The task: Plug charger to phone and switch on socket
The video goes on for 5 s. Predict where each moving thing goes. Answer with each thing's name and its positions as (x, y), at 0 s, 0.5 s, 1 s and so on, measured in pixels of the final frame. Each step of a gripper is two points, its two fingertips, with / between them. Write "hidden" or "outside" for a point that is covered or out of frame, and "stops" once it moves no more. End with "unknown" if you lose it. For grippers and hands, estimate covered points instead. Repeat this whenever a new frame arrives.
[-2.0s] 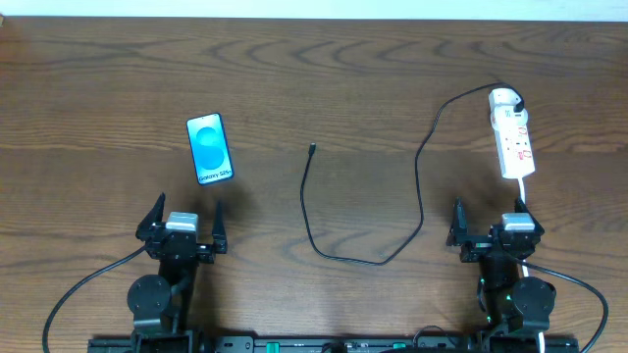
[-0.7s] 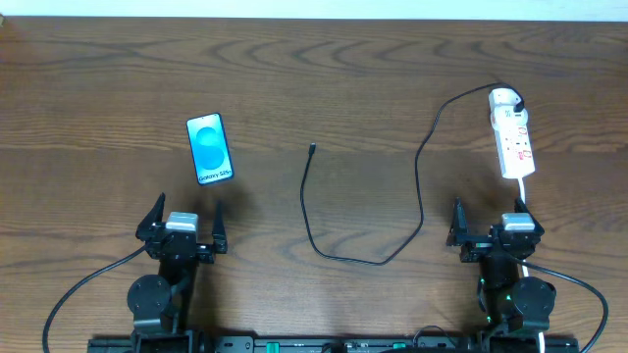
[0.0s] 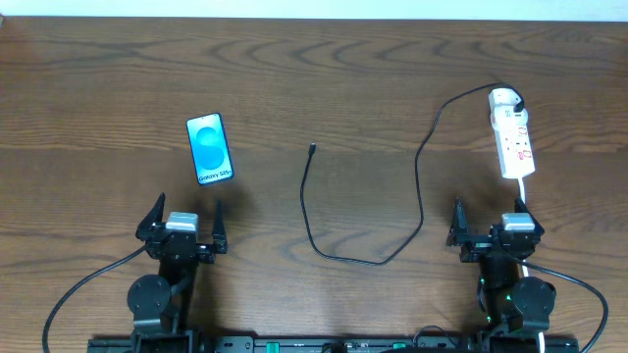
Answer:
robot's left gripper: (167, 197)/(217, 203) (167, 197)/(217, 203) (167, 197)/(217, 203) (167, 197)/(217, 203) (167, 197)/(217, 203) (167, 197)/(217, 203) (167, 197)/(217, 203) (167, 197)/(217, 202) (163, 184)/(214, 189) (165, 143)/(216, 148) (183, 133)/(228, 135)
robot's right gripper: (459, 202)/(514, 200) (459, 202)/(514, 200) (459, 202)/(514, 200) (459, 202)/(514, 200) (459, 202)/(514, 200) (459, 202)/(514, 200) (459, 202)/(514, 200) (460, 200)/(515, 198) (459, 198)/(516, 195) (458, 173)/(516, 164) (438, 136)/(488, 121)

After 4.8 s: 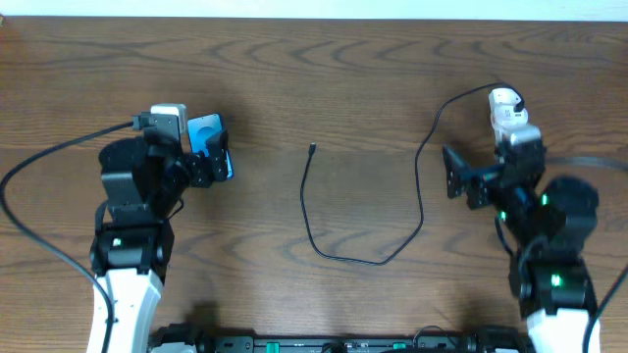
robot's left gripper: (176, 128)/(224, 132) (185, 131)/(230, 132) (181, 113)/(227, 112) (177, 118)/(223, 116) (168, 127)/(215, 119) (176, 135)/(219, 125) (183, 140)/(225, 130) (184, 141)/(225, 131) (187, 148)/(228, 138) stops
robot's right gripper: (444, 146)/(498, 130) (434, 131)/(481, 120) (433, 129)/(480, 118) (427, 129)/(471, 120) (429, 132)/(474, 124) (417, 138)/(459, 132) stops

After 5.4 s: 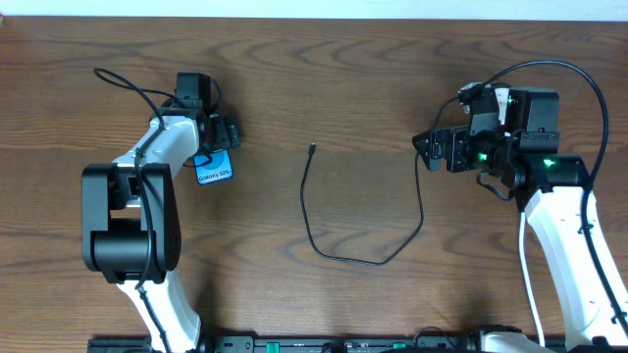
blue-screen smartphone: (210, 148) (210, 149) (211, 150) (212, 155) (213, 163) (215, 170) (216, 176) (216, 176) (216, 176) (217, 172) (217, 168)
robot's left gripper: (189, 149)/(228, 139) (193, 147)/(228, 138) (194, 149)/(227, 139) (195, 150)/(227, 141) (197, 166)/(229, 157) (200, 171)/(234, 166) (199, 174)/(236, 172) (200, 176)/(234, 176) (201, 176)/(233, 176) (202, 170)/(234, 170) (202, 169)/(234, 169)

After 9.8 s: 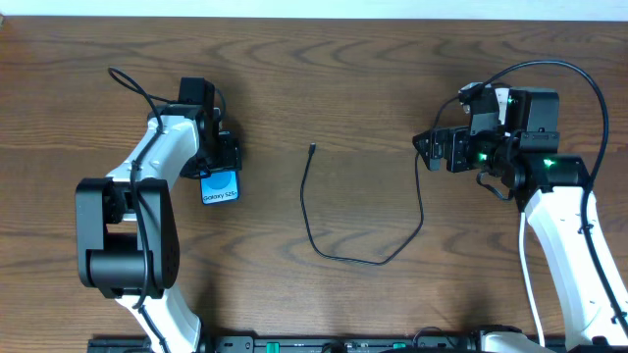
blue-screen smartphone: (217, 167) (217, 167) (217, 167) (215, 151) (214, 134) (219, 135) (223, 136) (224, 135) (231, 134) (237, 134) (238, 134)
robot's left gripper: (201, 168)/(233, 165) (201, 168)/(233, 165) (201, 170)/(233, 165) (195, 141)/(228, 129) (198, 139)/(230, 125) (203, 143)/(233, 125) (215, 145)/(241, 123) (219, 148)/(240, 121) (234, 150)/(248, 118) (241, 150)/(251, 116) (242, 152)/(252, 117)

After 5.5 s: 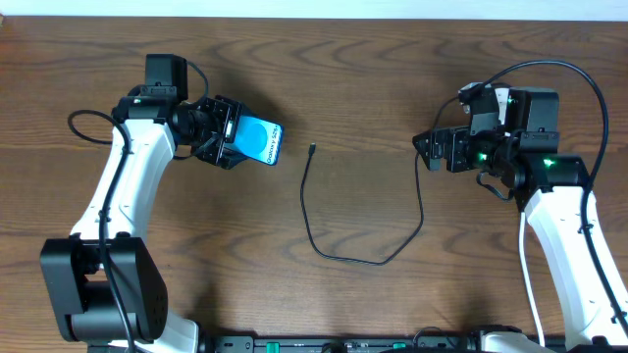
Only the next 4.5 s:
robot's left gripper: (244, 152)/(253, 117) (244, 153)/(253, 119) (244, 153)/(253, 119) (244, 153)/(253, 119) (242, 153)/(252, 119) (242, 154)/(251, 119) (242, 154)/(251, 120) (247, 154)/(254, 119) (250, 154)/(255, 118) (259, 154)/(263, 117)

